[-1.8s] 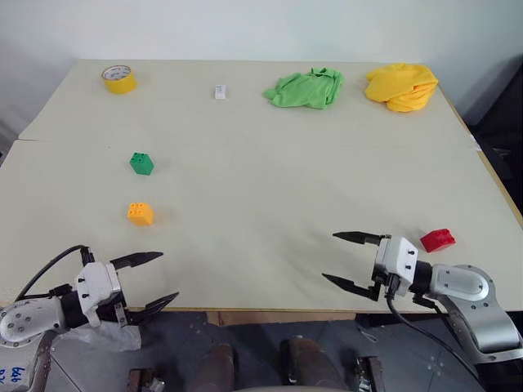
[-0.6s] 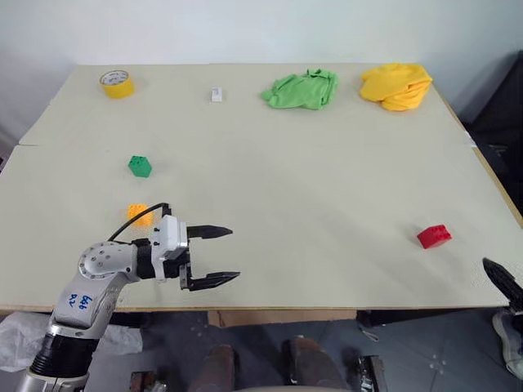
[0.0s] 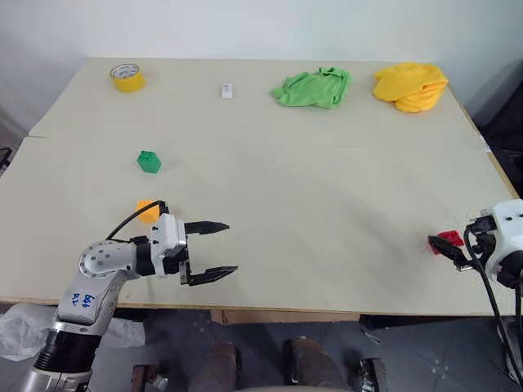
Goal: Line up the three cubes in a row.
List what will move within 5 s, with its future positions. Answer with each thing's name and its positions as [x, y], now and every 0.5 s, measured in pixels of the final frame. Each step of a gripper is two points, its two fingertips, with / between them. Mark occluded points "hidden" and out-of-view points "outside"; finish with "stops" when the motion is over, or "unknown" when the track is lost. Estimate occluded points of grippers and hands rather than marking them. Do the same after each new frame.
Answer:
red toy block: [446, 242] [444, 240] [374, 217] [331, 219] [322, 230] [322, 232] [327, 233] stops
green toy block: [149, 162] [147, 163] [136, 166] [135, 165] [137, 164] [139, 164] [147, 162] [147, 161] [146, 161] [149, 150] [181, 128]
orange toy block: [148, 211] [146, 212] [136, 216] [135, 216] [137, 214] [139, 214] [145, 211] [146, 211] [144, 211] [146, 209] [148, 208]
left gripper: [230, 226]/[238, 267] [230, 229]/[239, 270] [221, 237]/[230, 277] [209, 240]/[220, 281] [207, 237]/[217, 278] [185, 239]/[202, 275] [82, 251]/[119, 259] [85, 179]/[123, 177] [127, 156]/[148, 154] [140, 148]/[156, 149] [172, 127]/[186, 136]
right gripper: [460, 228]/[427, 237] [450, 238]/[428, 245] [378, 210]/[368, 226] [331, 208]/[331, 228] [321, 219]/[323, 240] [321, 206]/[327, 242] [344, 195]/[339, 238] [345, 185]/[333, 227] [336, 178]/[321, 219] [337, 181]/[320, 222] [351, 189]/[335, 231]

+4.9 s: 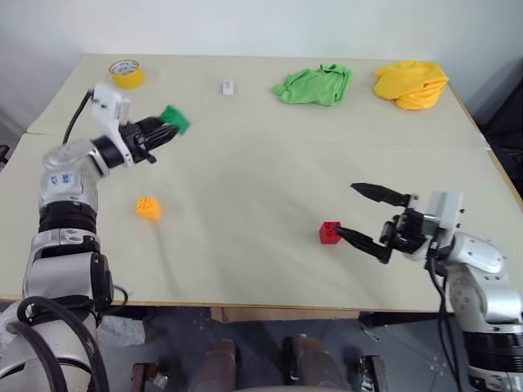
green toy block: [174, 120] [209, 160] [245, 201] [273, 233] [270, 234] [274, 234] stops
orange toy block: [148, 208] [148, 208] [149, 208] [149, 208] [145, 210] [151, 208] [154, 207] [153, 206] [176, 211] [206, 221] [223, 225]
left gripper: [164, 119]/[179, 128] [201, 156]/[212, 168] [238, 193]/[244, 208] [256, 213]/[262, 234] [203, 167]/[221, 207] [126, 209]/[160, 227] [111, 225]/[150, 229] [136, 211]/[163, 213] [166, 209]/[181, 221] [199, 212]/[205, 231] [217, 216]/[220, 234]
right gripper: [350, 185]/[333, 227] [358, 201]/[344, 245] [366, 217]/[355, 263] [368, 226]/[359, 273] [344, 210]/[338, 256] [332, 213]/[328, 262] [328, 224]/[326, 274] [328, 232]/[326, 281] [330, 230]/[326, 278] [339, 230]/[332, 277] [343, 229]/[335, 276]

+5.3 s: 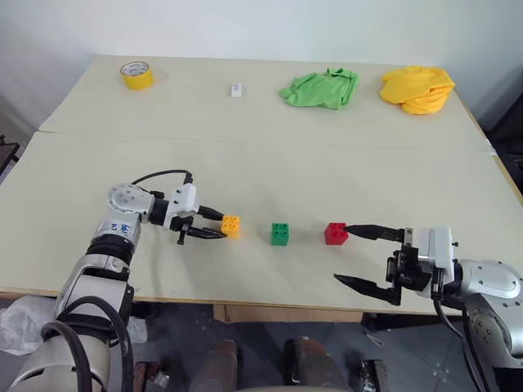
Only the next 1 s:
left gripper: [225, 217]/[227, 235] [226, 221]/[226, 246] [175, 206]/[176, 245]
right gripper: [342, 228]/[333, 274] [342, 230]/[332, 277] [379, 220]/[377, 267]

